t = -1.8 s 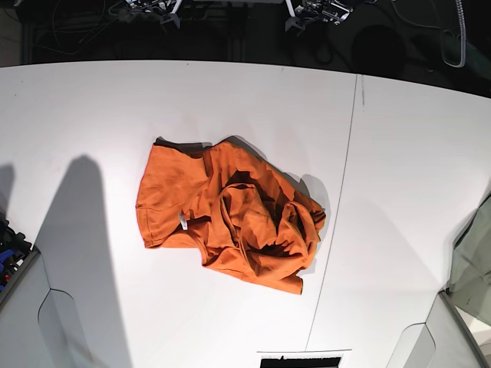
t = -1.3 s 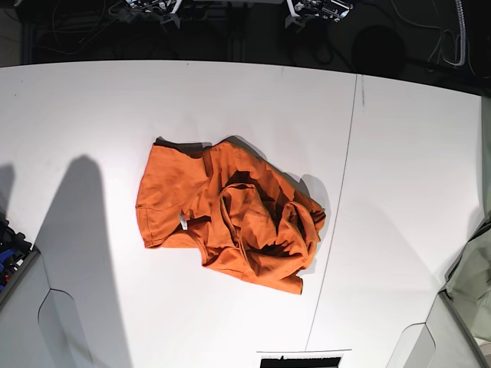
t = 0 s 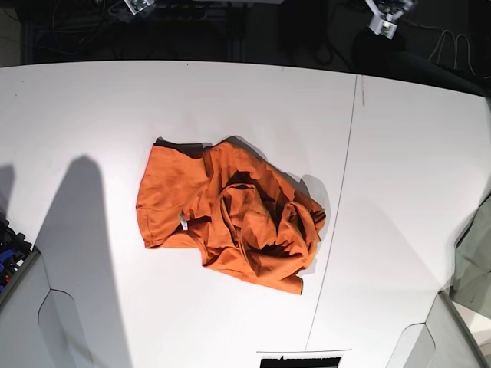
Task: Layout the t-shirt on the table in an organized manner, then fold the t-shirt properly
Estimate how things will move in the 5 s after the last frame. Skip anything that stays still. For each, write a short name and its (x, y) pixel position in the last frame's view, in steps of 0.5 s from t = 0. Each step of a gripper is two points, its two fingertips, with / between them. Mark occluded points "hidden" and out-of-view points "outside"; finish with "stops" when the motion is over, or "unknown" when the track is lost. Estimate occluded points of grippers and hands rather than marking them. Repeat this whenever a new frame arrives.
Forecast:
orange t-shirt: (230, 213) (230, 213) (230, 213) (230, 213) (230, 213) (230, 213) (230, 214) (232, 218) (215, 212) stops
robot's left gripper: (357, 18)/(348, 14) (415, 90)/(393, 77) (375, 201)/(354, 184) (342, 243)/(322, 232) (314, 244)/(295, 234) (315, 257)/(296, 249) (284, 234)/(283, 234) (387, 271)/(386, 271) (416, 271)/(402, 265) (364, 206)/(352, 202) (315, 172)/(302, 158)
robot's right gripper: outside (159, 70)/(157, 71) (185, 168)/(161, 173) (144, 194)/(122, 191) (154, 204)/(133, 201) (154, 204)/(133, 201) (147, 203)/(147, 203) (102, 213)/(102, 213) (65, 183)/(48, 171) (76, 182)/(59, 171) (83, 182)/(67, 171)

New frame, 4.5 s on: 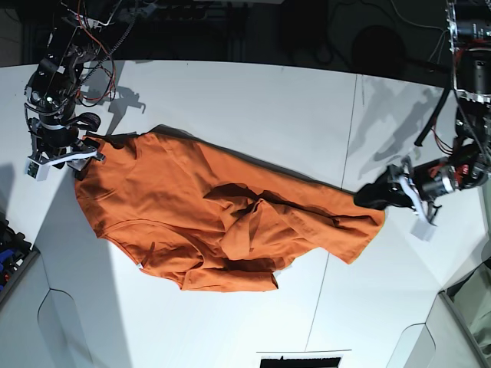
orange t-shirt: (215, 212) (215, 212) (215, 212) (219, 207) (245, 194) (285, 176) (291, 182) (293, 183) (293, 183) stops
robot's left gripper: (364, 206)/(352, 202) (315, 172)/(302, 158) (281, 177)/(266, 167) (264, 174)/(263, 173) (290, 194)/(289, 193) (341, 250)/(323, 238) (379, 263)/(362, 255) (396, 205)/(372, 190) (421, 216)/(397, 206) (411, 189)/(390, 189) (384, 185)/(383, 185)
robot's right gripper: (76, 182)/(59, 171) (83, 182)/(67, 171) (104, 192)/(88, 182) (117, 189)/(116, 188) (42, 194)/(41, 194) (100, 255)/(70, 250) (139, 212)/(111, 208) (225, 177)/(196, 179) (241, 180)/(212, 182) (245, 188)/(218, 187) (237, 185)/(236, 185)

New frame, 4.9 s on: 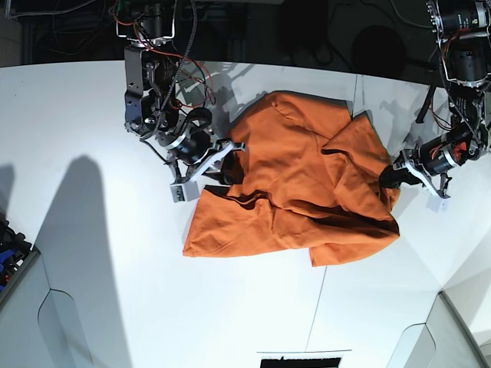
orange t-shirt: (295, 183) (307, 188) (270, 170) (267, 170) (265, 169) (262, 169) (262, 169) (262, 169) (258, 169) (252, 171) (245, 172)
robot's left gripper: (381, 184)/(379, 184) (421, 196)/(420, 196) (443, 192)/(442, 192) (454, 205)/(442, 204) (387, 181)/(373, 177) (390, 222)/(374, 213) (304, 184)/(289, 171) (232, 140)/(220, 122) (226, 120)/(214, 102) (225, 117)/(213, 99) (222, 91)/(211, 74)
robot's right gripper: (237, 186)/(233, 186) (219, 208)/(218, 208) (131, 209)/(130, 209) (104, 220)/(84, 216) (172, 196)/(167, 197) (153, 240)/(128, 242) (175, 235)/(158, 238) (150, 234)/(149, 234) (159, 254)/(132, 261) (169, 225)/(152, 234) (149, 296)/(148, 297)

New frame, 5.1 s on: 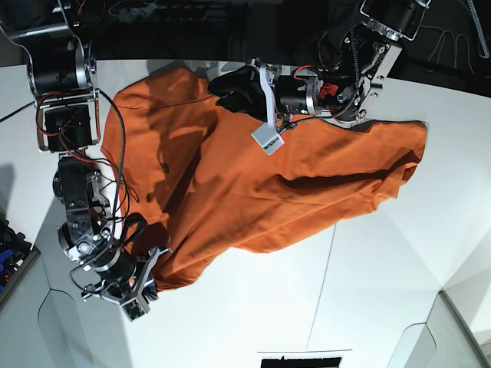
orange t-shirt: (244, 173) (244, 161) (242, 155) (242, 155) (242, 155) (243, 158) (243, 164) (241, 163) (242, 164) (237, 163) (216, 155)
robot's left gripper: (222, 91)/(211, 74) (221, 85)/(211, 66) (259, 157)/(245, 131) (346, 255)/(329, 245) (333, 221)/(318, 207) (330, 239)/(329, 237) (373, 257)/(363, 250) (373, 287)/(350, 274) (333, 240)/(314, 229) (315, 262)/(314, 261) (273, 145)/(260, 113)
robot's right gripper: (150, 308)/(144, 311) (154, 267)/(122, 274) (172, 213)/(139, 221) (189, 178)/(156, 186) (190, 176)/(157, 184) (168, 170)/(168, 170) (157, 166)/(145, 170) stops

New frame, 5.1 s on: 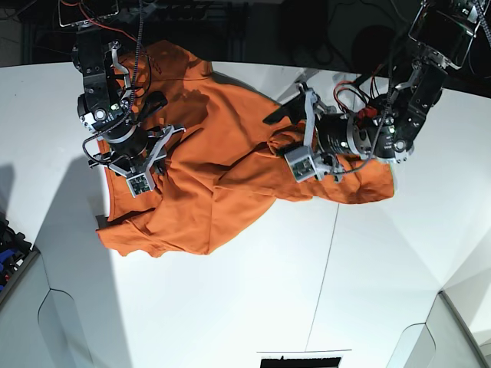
orange t-shirt: (212, 153) (212, 153) (212, 153) (212, 153) (216, 156) (226, 163) (236, 170) (239, 173) stops
robot's left gripper: (274, 151)/(260, 118) (315, 241)/(293, 213) (322, 217)/(301, 203) (308, 201)/(291, 191) (299, 204)/(298, 203) (334, 287)/(333, 286) (389, 325)/(367, 320) (407, 243)/(399, 238) (382, 181)/(382, 180) (393, 151)/(392, 150) (421, 141)/(421, 141)
robot's right gripper: (158, 167)/(145, 171) (158, 167)/(145, 171) (158, 167)/(145, 171) (158, 167)/(145, 171) (158, 167)/(145, 171) (158, 167)/(145, 171) (159, 167)/(147, 170) (159, 166)/(147, 170) (159, 165)/(147, 169) (145, 164)/(132, 167) (121, 182)/(109, 184)

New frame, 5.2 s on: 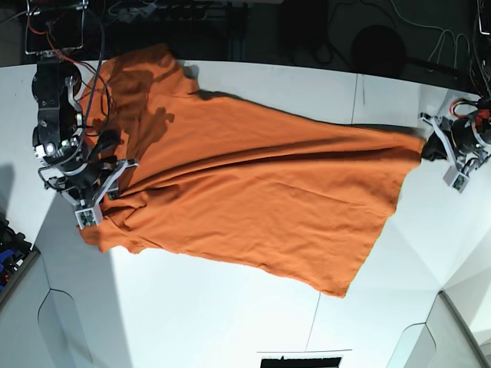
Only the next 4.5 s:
robot's left gripper: (418, 156)/(417, 156) (407, 186)/(406, 185) (340, 219)/(330, 207) (232, 249)/(222, 238) (252, 241)/(242, 232) (289, 237)/(279, 228) (356, 237)/(346, 229) (370, 190)/(360, 184) (362, 209)/(350, 204) (407, 218)/(398, 216)
robot's right gripper: (113, 205)/(100, 207) (108, 207)/(86, 209) (85, 207)/(65, 204) (89, 218)/(88, 218) (86, 200)/(86, 200) (81, 199)/(81, 199) (89, 177)/(89, 177) (94, 177)/(94, 177) (85, 213)/(85, 213) (67, 184)/(67, 184)

